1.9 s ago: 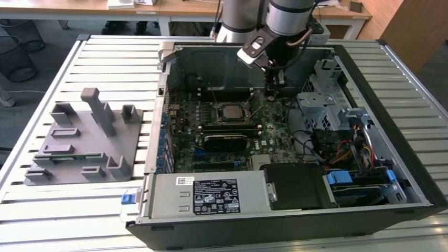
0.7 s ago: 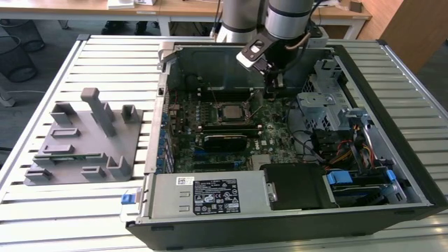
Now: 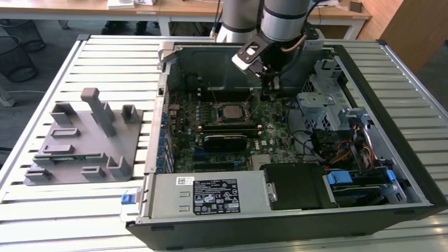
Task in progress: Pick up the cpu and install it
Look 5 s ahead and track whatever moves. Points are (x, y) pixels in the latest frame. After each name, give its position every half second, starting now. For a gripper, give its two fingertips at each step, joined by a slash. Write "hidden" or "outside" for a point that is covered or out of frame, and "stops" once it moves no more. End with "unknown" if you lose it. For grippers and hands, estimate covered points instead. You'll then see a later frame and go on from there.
metal CPU socket lever: (255, 111) (253, 109) (251, 109) (249, 109) (247, 109) (246, 109) (244, 109) (243, 110) (242, 110) (240, 112) (238, 113)
gripper: (263, 102)/(263, 102) (259, 102)/(259, 102) (256, 102)/(256, 102) (253, 102)/(253, 102) (248, 103)/(248, 102) (244, 103)/(244, 103) (241, 104)/(241, 104) (239, 105)/(239, 105) (235, 107)/(235, 106) (231, 109)/(231, 108) (228, 110)/(228, 110)

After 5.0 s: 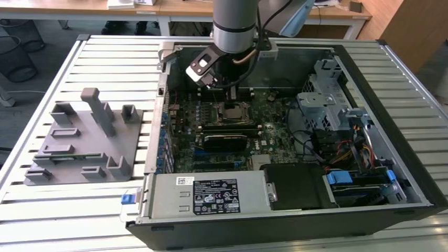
gripper: (228, 110)/(228, 110) (226, 112)/(226, 112) (225, 113)/(225, 113) (224, 114)/(223, 114) (223, 115)/(223, 115) (222, 117)/(222, 116) (222, 117)/(222, 117) (222, 116)/(222, 116) (222, 114)/(222, 113) stops

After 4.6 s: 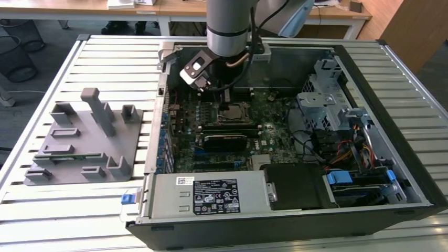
gripper: (223, 112)/(223, 112) (224, 111)/(224, 111) (227, 111)/(227, 111) (230, 112)/(230, 112) (231, 113)/(231, 113) (234, 113)/(234, 113) stops

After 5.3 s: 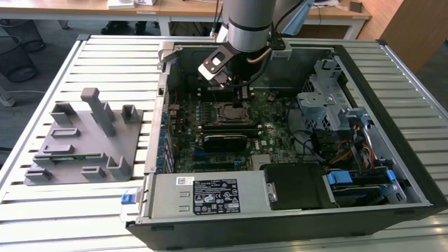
gripper: (236, 109)/(236, 109) (236, 108)/(236, 108) (236, 107)/(236, 107) (236, 107)/(236, 106) (237, 106)/(237, 105) (237, 105)/(237, 104) (237, 103)/(237, 103) (237, 103)/(237, 102) (237, 101)/(237, 101) stops

